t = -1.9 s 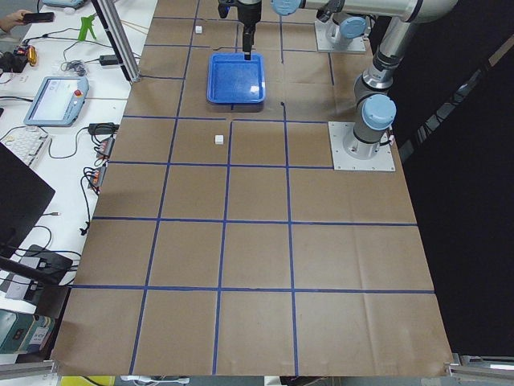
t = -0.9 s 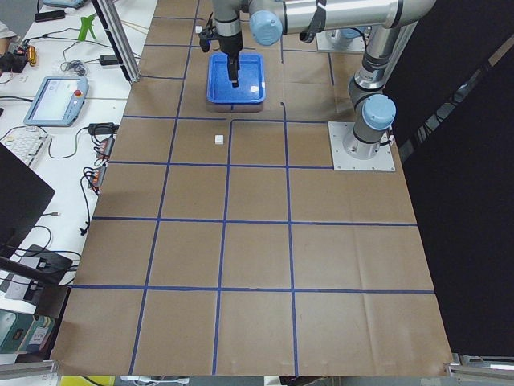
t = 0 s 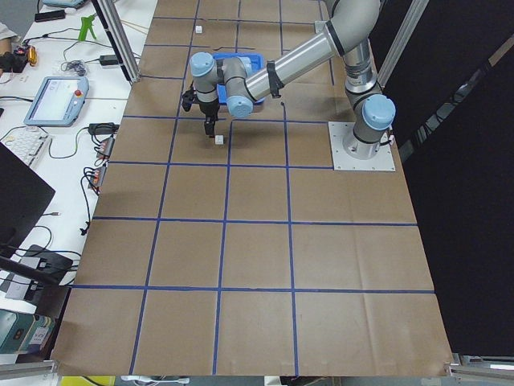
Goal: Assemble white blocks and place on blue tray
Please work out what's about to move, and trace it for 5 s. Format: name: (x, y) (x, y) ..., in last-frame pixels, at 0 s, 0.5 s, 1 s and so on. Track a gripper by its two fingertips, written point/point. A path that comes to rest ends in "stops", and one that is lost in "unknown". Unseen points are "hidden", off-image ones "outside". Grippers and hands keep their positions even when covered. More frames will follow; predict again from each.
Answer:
white block: (219, 140) (219, 140) (219, 139) (218, 123) (227, 91) (232, 84) (236, 82) stops
robot's left gripper: (213, 136)/(216, 120) (217, 145)/(219, 131) (218, 143)/(219, 137) (214, 129)/(216, 123) (222, 93)/(227, 90) (233, 80)/(240, 79) (236, 82)/(243, 82) (233, 82)/(243, 82) (228, 72)/(246, 72) (237, 57)/(257, 54) (245, 51)/(265, 44)
robot's right gripper: outside outside outside outside outside (207, 9)/(190, 9) (208, 20)/(192, 20) (208, 28)/(192, 28) (210, 31)/(194, 31) (207, 33)/(195, 32) (203, 33)/(196, 32)

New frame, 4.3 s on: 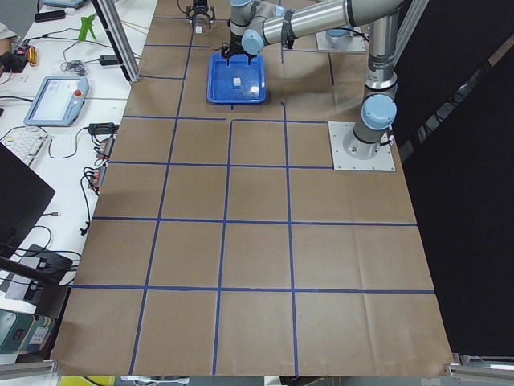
white block: (198, 30) (199, 25) (200, 20) (201, 16) (211, 31) (223, 50) (230, 62) (233, 67) (235, 72) (237, 76) (238, 77)
robot's left gripper: (232, 62)/(251, 61) (244, 49)/(265, 44) (245, 57)/(261, 45) (251, 58)/(257, 44) (255, 57)/(257, 42) (255, 57)/(257, 42) (259, 55)/(261, 40) stops
robot's right gripper: (209, 32)/(194, 31) (203, 33)/(197, 33) (200, 27)/(194, 26) (204, 20)/(197, 19) (218, 30)/(212, 29) (227, 52)/(220, 51) (236, 71)/(230, 70) (239, 77)/(232, 76) (240, 78)/(233, 77) stops

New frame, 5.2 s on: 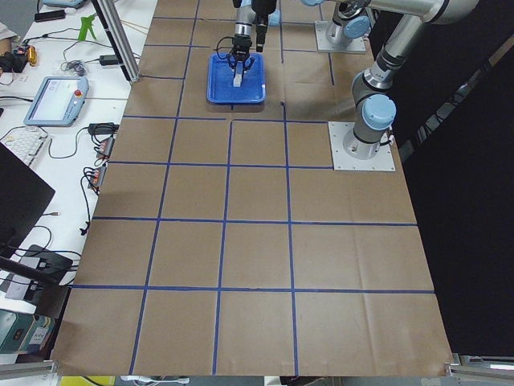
robot's right gripper: (242, 81)/(235, 80) (242, 81)/(235, 80) (241, 81)/(234, 80) (241, 81)/(235, 80) (241, 81)/(234, 80) (241, 81)/(234, 80) (243, 81)/(232, 79) (243, 79)/(229, 77) (237, 68)/(220, 64) (237, 47)/(222, 42) (238, 22)/(232, 14)

